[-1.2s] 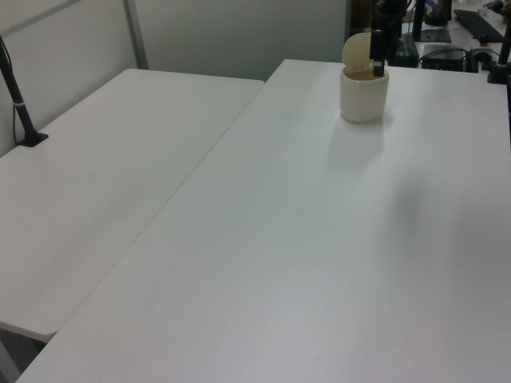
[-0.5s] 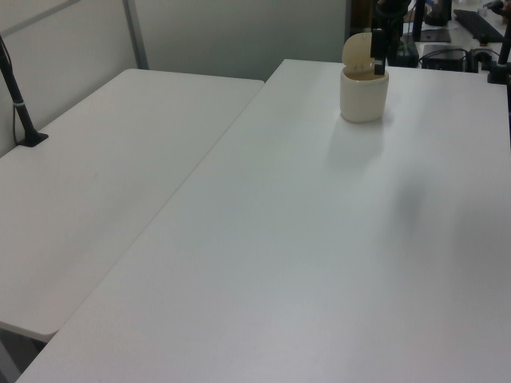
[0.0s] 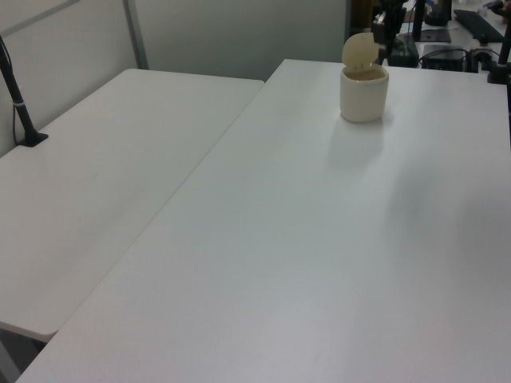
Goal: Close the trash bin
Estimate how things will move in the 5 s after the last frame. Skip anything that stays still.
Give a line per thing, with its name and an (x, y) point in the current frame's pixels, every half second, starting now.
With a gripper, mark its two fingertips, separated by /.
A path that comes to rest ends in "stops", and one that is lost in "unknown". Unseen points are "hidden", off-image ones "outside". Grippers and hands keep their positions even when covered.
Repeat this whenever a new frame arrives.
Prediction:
small white lidded trash bin: (363, 81) (363, 81) (363, 81) (363, 82) (364, 85) (364, 93) (364, 93) (363, 94) stops
gripper: (386, 54)/(382, 57) (373, 24)/(373, 24) (370, 12)/(370, 12) (371, 24)/(371, 24) (371, 48)/(371, 48) (372, 70)/(372, 70) (372, 71)/(372, 71) (371, 69)/(371, 70) (367, 72)/(367, 72) stops

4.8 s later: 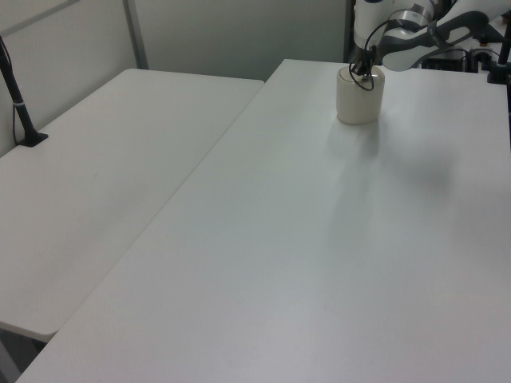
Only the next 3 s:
gripper: (366, 73)/(366, 73) (367, 73)/(367, 73) (366, 65)/(366, 65) (374, 60)/(361, 67) (389, 68)/(371, 82) (391, 62)/(378, 77) (391, 60)/(378, 75)

